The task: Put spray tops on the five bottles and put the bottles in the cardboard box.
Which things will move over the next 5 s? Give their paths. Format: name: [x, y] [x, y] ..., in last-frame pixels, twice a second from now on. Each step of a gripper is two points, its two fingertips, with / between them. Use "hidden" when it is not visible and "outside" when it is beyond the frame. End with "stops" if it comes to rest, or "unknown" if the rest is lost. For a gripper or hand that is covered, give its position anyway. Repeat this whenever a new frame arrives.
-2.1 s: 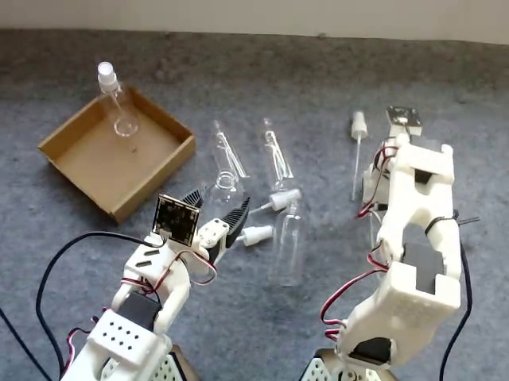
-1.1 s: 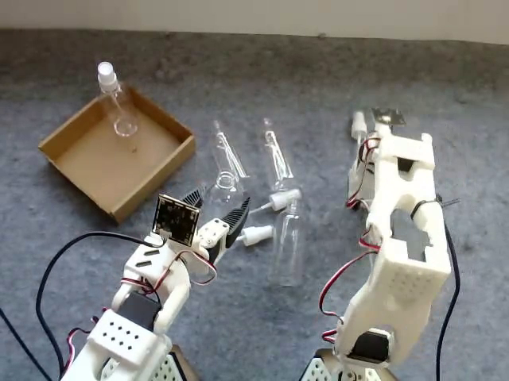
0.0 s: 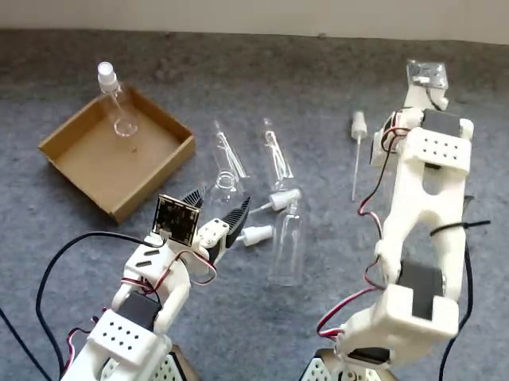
clear plastic bottle: [220, 202] [220, 202] [233, 209] [245, 217] [252, 222] [264, 228] [283, 235] stops
white spray top with tube: hidden [355, 127] [327, 150] [314, 151] [329, 140] [342, 132] [343, 139] [337, 149] [326, 151] [327, 144] [327, 131]
left gripper: [206, 187]/[250, 197] [206, 187]/[250, 197] [221, 193]/[264, 206] [235, 199]/[275, 217] [242, 204]/[282, 223] [254, 208]/[295, 230] [274, 208]/[317, 237] stops
right gripper: [385, 132]/[402, 134] [353, 132]/[374, 131] [314, 148]/[341, 143] [300, 144]/[330, 142] [314, 125]/[348, 133] [326, 111]/[363, 126] [327, 119]/[363, 134] [321, 131]/[356, 144] [313, 137]/[346, 148] [314, 127]/[347, 136] [315, 112]/[349, 120]

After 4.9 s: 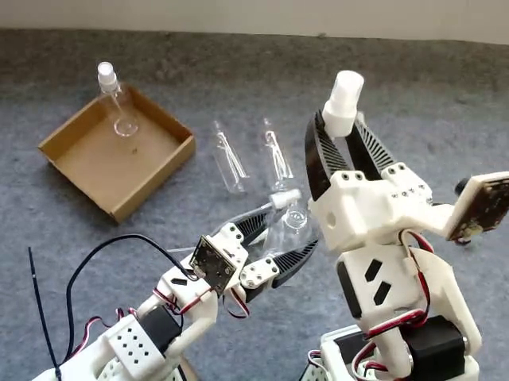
white spray top with tube: [331, 130] [312, 135] [312, 129] [315, 129] [306, 141] [297, 163] [298, 204] [295, 212] stops
right gripper: [319, 110]/[353, 119] [297, 118]/[330, 126] [296, 111]/[331, 118] [299, 110]/[335, 117] [290, 125]/[323, 133] [281, 146]/[316, 151] [294, 164]/[338, 162] [321, 155]/[358, 153] [367, 127]/[374, 130] [339, 142]/[345, 142] [335, 139]/[341, 140]

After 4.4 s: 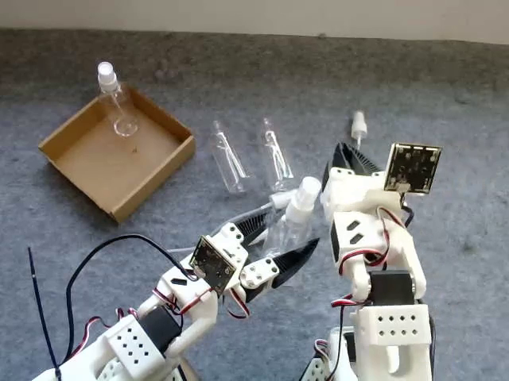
clear plastic bottle: [285, 237] [285, 237] [285, 237] [284, 236] [283, 235] [281, 234] [277, 232] [273, 230] [247, 214] [206, 189] [174, 166]
white spray top with tube: [295, 212] [293, 213] [291, 214] [289, 214] [288, 213] [286, 212] [282, 211] [278, 209] [250, 190] [205, 160] [171, 133]
left gripper: [275, 210]/[320, 237] [275, 210]/[319, 237] [275, 210]/[318, 237] [274, 209]/[317, 237] [272, 209]/[315, 237] [271, 208]/[313, 236] [268, 206]/[309, 236] [264, 205]/[305, 236] [237, 189]/[278, 214] [192, 164]/[236, 176] [156, 141]/[204, 143]
right gripper: [340, 142]/[346, 143] [336, 140]/[342, 141] [332, 138]/[338, 138] [324, 135]/[330, 136] [299, 134]/[306, 135] [280, 135]/[286, 136] [280, 147]/[286, 147] [280, 159]/[286, 159] [284, 171]/[290, 170] [291, 183]/[296, 182] [286, 197]/[291, 195]

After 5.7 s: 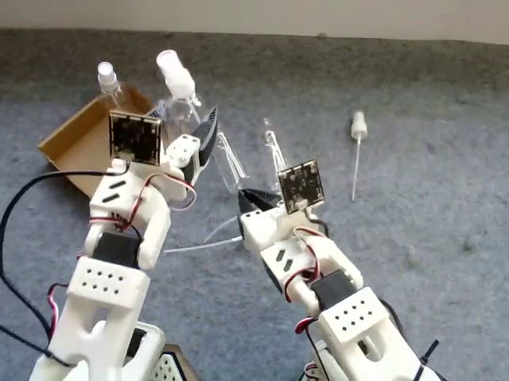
clear plastic bottle: [182, 125] [227, 123] [255, 138] [263, 140] [266, 140] [272, 144] [276, 146] [278, 148] [276, 153] [272, 158] [255, 167]
white spray top with tube: [183, 91] [233, 90] [261, 106] [270, 108] [275, 108] [283, 110] [289, 112] [291, 113] [288, 116] [281, 122] [255, 139]
left gripper: [165, 99]/[217, 106] [211, 97]/[260, 109] [239, 111]/[285, 126] [247, 112]/[296, 129] [250, 110]/[304, 128] [259, 113]/[313, 133] [266, 115]/[319, 136] [267, 118]/[318, 140] [263, 125]/[312, 145] [256, 132]/[304, 152] [237, 144]/[289, 161]
right gripper: [239, 190]/[244, 189] [225, 200]/[231, 197] [238, 193]/[243, 190] [242, 187]/[247, 184] [243, 182]/[249, 180] [247, 182]/[252, 179] [249, 184]/[254, 182] [248, 185]/[253, 183] [245, 188]/[250, 186] [241, 191]/[247, 189] [237, 195]/[242, 194]

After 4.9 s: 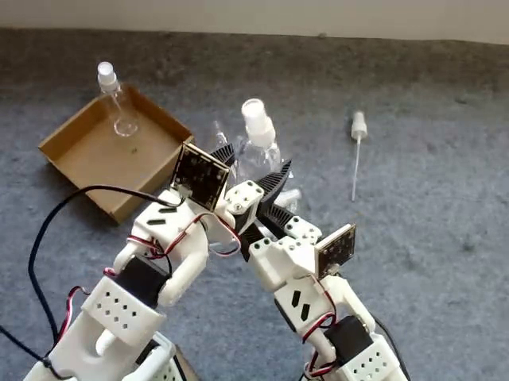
clear plastic bottle: [257, 165] [245, 175] [229, 171] [172, 150] [123, 138] [83, 135] [73, 140] [76, 141] [78, 136] stops
white spray top with tube: [260, 135] [236, 157] [218, 157] [160, 134] [113, 122] [75, 118] [64, 123] hidden [64, 115] stops
left gripper: [240, 141]/[291, 160] [224, 156]/[282, 167] [205, 154]/[265, 161] [144, 134]/[205, 135] [99, 123]/[151, 123] [61, 123]/[106, 120] [51, 129]/[91, 125] [54, 127]/[92, 123] [55, 121]/[90, 113] stops

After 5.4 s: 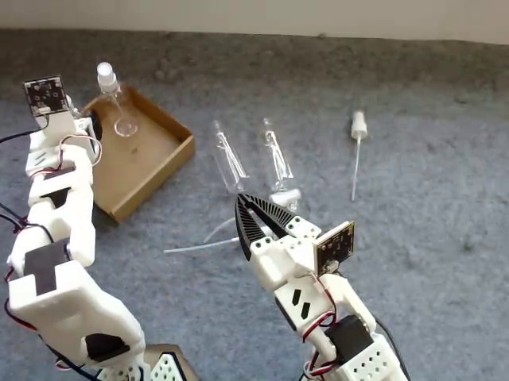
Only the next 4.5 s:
left gripper: [56, 118]/[93, 110] [51, 122]/[98, 115] [48, 127]/[102, 121] [48, 137]/[104, 130] [51, 156]/[110, 150] [54, 175]/[116, 170] [107, 195]/[165, 200] [165, 214]/[217, 231] [192, 218]/[243, 244] [237, 216]/[284, 248]
right gripper: [238, 194]/[243, 194] [238, 194]/[243, 194] [238, 194]/[243, 194] [239, 194]/[244, 193] [246, 190]/[251, 189] [253, 186]/[259, 185] [275, 194]/[280, 193] [303, 202]/[309, 202] [341, 202]/[346, 202] [362, 214]/[367, 214]

